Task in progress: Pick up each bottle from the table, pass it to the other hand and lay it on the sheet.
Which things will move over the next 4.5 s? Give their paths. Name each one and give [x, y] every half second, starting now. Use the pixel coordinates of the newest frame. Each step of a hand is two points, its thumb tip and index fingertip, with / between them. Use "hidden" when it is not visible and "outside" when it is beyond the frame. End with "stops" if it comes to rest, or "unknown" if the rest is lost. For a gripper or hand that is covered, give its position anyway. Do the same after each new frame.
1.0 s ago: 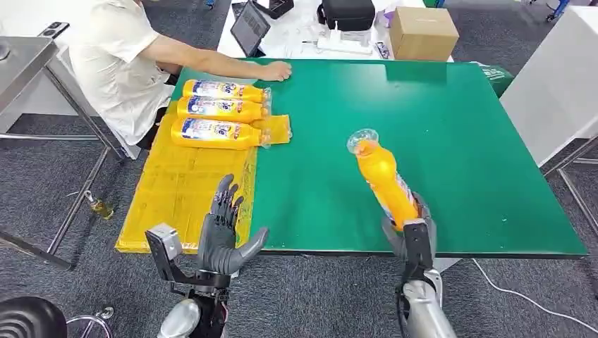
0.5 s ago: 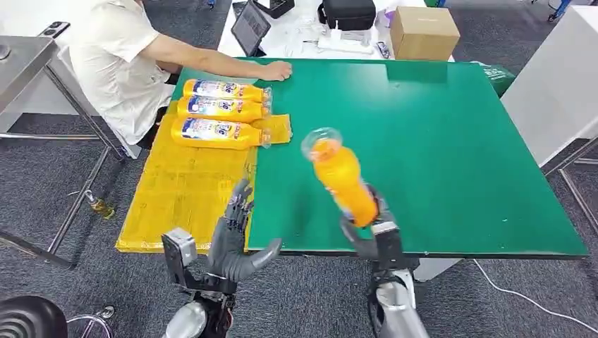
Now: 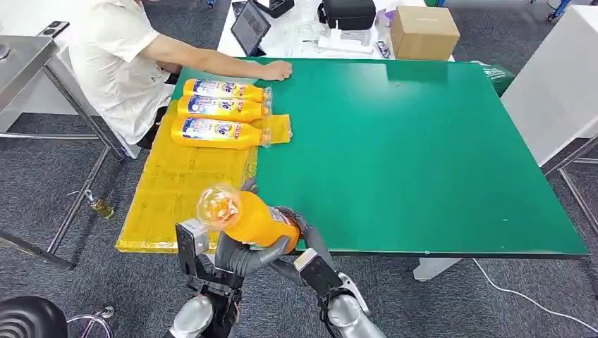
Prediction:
orange juice bottle: [252, 221] [240, 207] [234, 205] [225, 197] [230, 192] [240, 188] [250, 184] [252, 186] [257, 191] [258, 192]
left robot hand: [286, 239]/[252, 179] [267, 224]/[234, 190] [260, 221]/[225, 194] [237, 220]/[209, 181] [241, 214]/[219, 174] [252, 206]/[235, 170] [263, 199]/[251, 166] [266, 202]/[256, 164] [273, 211]/[256, 148] [266, 207]/[232, 148]
right robot hand: [268, 259]/[280, 208] [260, 270]/[275, 204] [266, 280]/[283, 210] [317, 236]/[365, 186] [335, 218]/[394, 176] [342, 209]/[405, 173] [349, 200]/[416, 169] [349, 205]/[412, 174] [358, 213]/[421, 184] [369, 216]/[429, 195]

